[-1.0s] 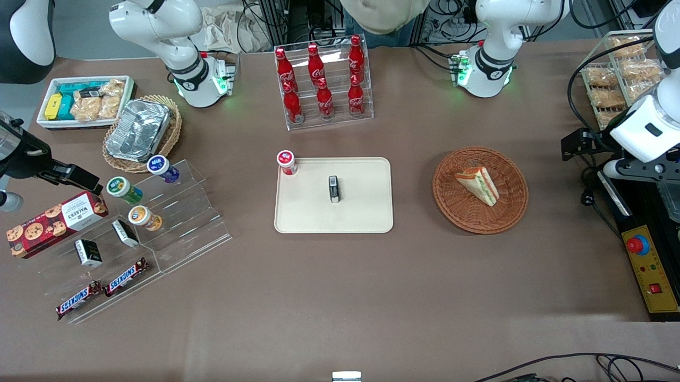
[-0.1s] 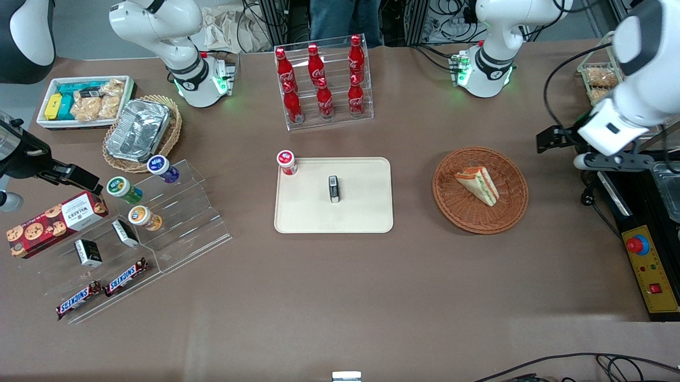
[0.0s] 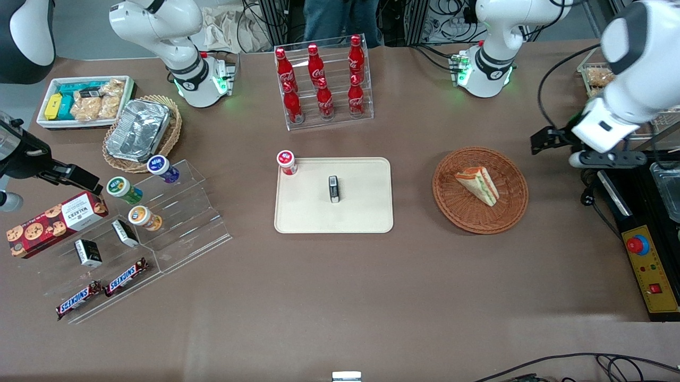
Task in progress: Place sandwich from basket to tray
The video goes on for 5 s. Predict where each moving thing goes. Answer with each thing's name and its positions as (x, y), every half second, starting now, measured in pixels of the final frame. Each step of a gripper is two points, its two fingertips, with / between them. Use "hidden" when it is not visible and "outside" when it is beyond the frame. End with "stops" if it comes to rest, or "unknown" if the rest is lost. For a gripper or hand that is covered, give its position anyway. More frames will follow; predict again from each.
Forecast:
wrapped triangular sandwich: (479, 185) (479, 185) (479, 185) (479, 185) (479, 185) (479, 185) (484, 187) (500, 185) (498, 183) (489, 180) (459, 180)
gripper: (534, 151)/(570, 151) (513, 153)/(541, 144) (492, 171)/(514, 154) (485, 183)/(504, 164) (478, 184)/(496, 165) (470, 182)/(485, 167) (477, 182)/(481, 178) (495, 180)/(498, 177) (509, 171)/(513, 167) (497, 169)/(502, 166) (460, 163)/(465, 161)

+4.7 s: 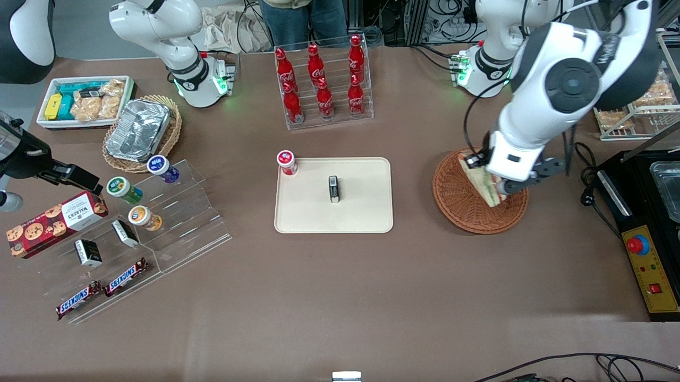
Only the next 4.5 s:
wrapped triangular sandwich: (484, 178) (440, 181) (400, 189) (379, 200) stops
gripper: (479, 165)/(485, 162) (439, 162)/(444, 161) (396, 171)/(402, 170) (373, 188)/(378, 188) (374, 188)/(379, 188) (372, 189)/(388, 190) (408, 187)/(441, 187) (463, 176)/(500, 173) (504, 169)/(546, 164) (533, 163)/(577, 160)

